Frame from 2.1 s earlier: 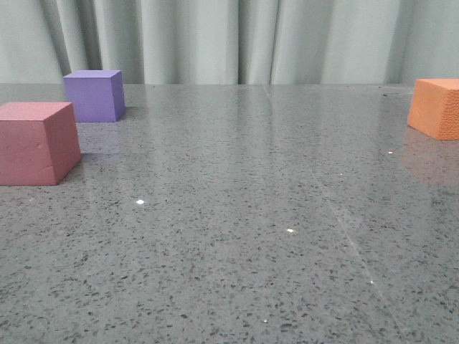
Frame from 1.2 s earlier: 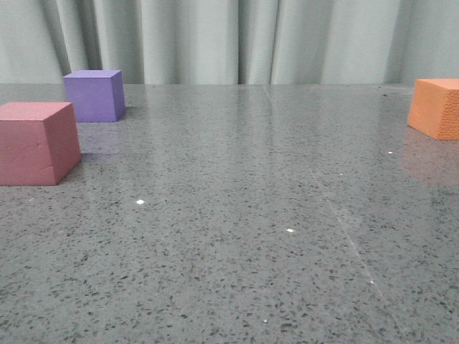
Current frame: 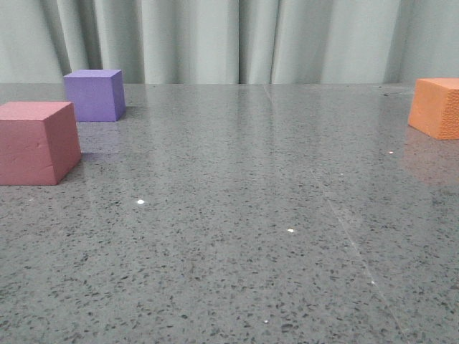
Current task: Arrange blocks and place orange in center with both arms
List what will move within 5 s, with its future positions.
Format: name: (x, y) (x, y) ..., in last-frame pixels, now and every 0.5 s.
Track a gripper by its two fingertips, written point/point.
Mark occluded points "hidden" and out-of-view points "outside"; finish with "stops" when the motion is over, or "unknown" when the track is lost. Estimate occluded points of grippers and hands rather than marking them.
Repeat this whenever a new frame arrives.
orange foam block: (446, 109) (446, 109) (446, 109) (444, 105) (434, 84) (424, 63) (367, 45) (266, 57) (232, 94) (231, 103) (230, 107)
robot's right gripper: outside outside outside (436, 70)/outside (431, 107)/outside (435, 115)/outside (340, 44)/(381, 49) (231, 68)/(273, 72) (214, 109)/(253, 111) (210, 110)/(256, 112) (209, 84)/(263, 87)

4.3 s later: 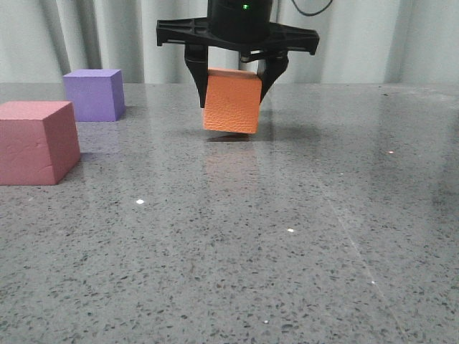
orange foam block: (232, 101) (231, 106) (230, 110) stops
robot's right gripper: (214, 109)/(253, 110) (205, 108)/(259, 112) outside outside outside outside outside outside outside outside outside

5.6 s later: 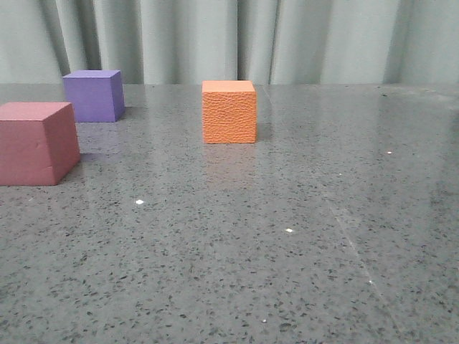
orange foam block: (229, 112) (229, 112) (229, 112) (229, 112) (229, 112) (229, 112) (229, 112) (229, 112) (229, 111) (216, 75) (137, 23)
robot's left gripper: outside outside outside outside outside outside (196, 4)/outside (205, 70)/(260, 67) (209, 107)/(258, 107) (213, 77)/(246, 76) outside

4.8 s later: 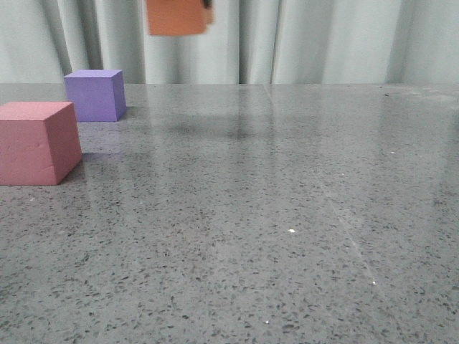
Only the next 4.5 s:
orange foam block: (179, 6) (74, 49) (60, 93) (64, 101) (68, 109) (70, 113) stops
robot's left gripper: (165, 1)/outside (61, 48)/(97, 45) (47, 94)/(81, 91) (60, 115)/(104, 112) (39, 81)/(102, 74) outside outside outside outside outside

